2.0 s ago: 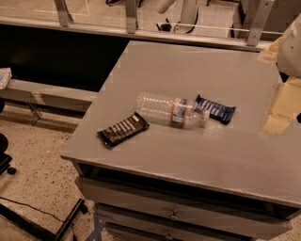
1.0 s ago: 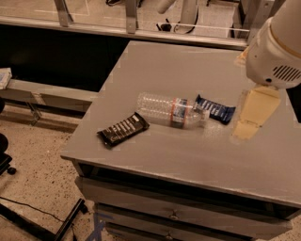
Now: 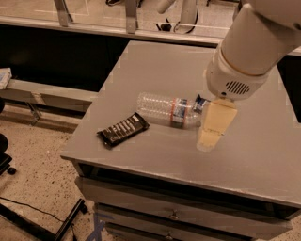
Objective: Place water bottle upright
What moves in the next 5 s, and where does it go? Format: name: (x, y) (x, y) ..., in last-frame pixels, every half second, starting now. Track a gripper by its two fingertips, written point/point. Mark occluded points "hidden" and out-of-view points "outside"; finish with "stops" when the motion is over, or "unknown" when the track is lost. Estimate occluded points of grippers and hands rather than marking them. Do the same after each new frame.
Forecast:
robot gripper: (204, 148)/(206, 76) (197, 142)/(200, 74) (202, 134)/(206, 72) (208, 129)/(215, 72) (206, 129)/(220, 79) (193, 132)/(210, 84) (183, 133)/(201, 86) (181, 132)/(198, 85) (178, 134)/(194, 88) (175, 136)/(191, 92) (174, 135)/(190, 95)

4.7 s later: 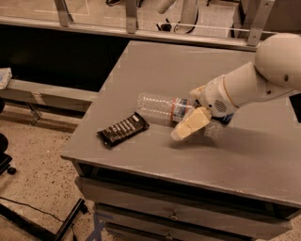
clear plastic water bottle: (172, 111) (172, 111) (173, 108) (174, 103) (174, 95) (174, 87) (179, 84) (188, 85) (194, 85) (192, 85) (183, 86)
robot gripper: (174, 137)/(190, 93) (173, 134)/(189, 95) (174, 126)/(188, 97) (176, 119)/(187, 97) (179, 114)/(189, 91) (182, 106)/(191, 80) (193, 103)/(198, 73) (207, 103)/(207, 68) (216, 102)/(211, 65) (216, 101)/(210, 64) (206, 99)/(199, 64)

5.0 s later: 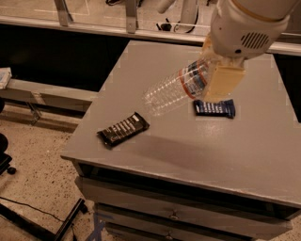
clear plastic water bottle: (183, 86) (183, 88) (189, 90) (197, 91) (206, 93) (210, 95) (214, 97) (215, 100) (215, 104) (214, 110) (214, 114)
robot gripper: (206, 99)/(199, 64) (207, 101)/(199, 67) (214, 101)/(205, 68) (224, 101)/(213, 68) (234, 101)/(221, 69) (238, 101)/(224, 71) (242, 101)/(226, 72) (244, 103)/(228, 75) (245, 106)/(229, 79) (244, 111)/(228, 84) (244, 114)/(228, 88)

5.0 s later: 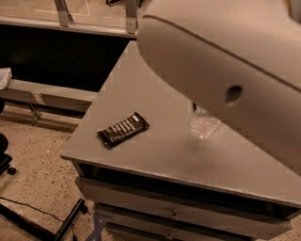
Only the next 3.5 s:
robot gripper: (244, 114)/(228, 88) (240, 116)/(225, 90) (237, 118)/(222, 93) (232, 120)/(218, 96) (229, 120)/(216, 96) (229, 123)/(213, 94) (231, 128)/(209, 88) (234, 127)/(207, 82)

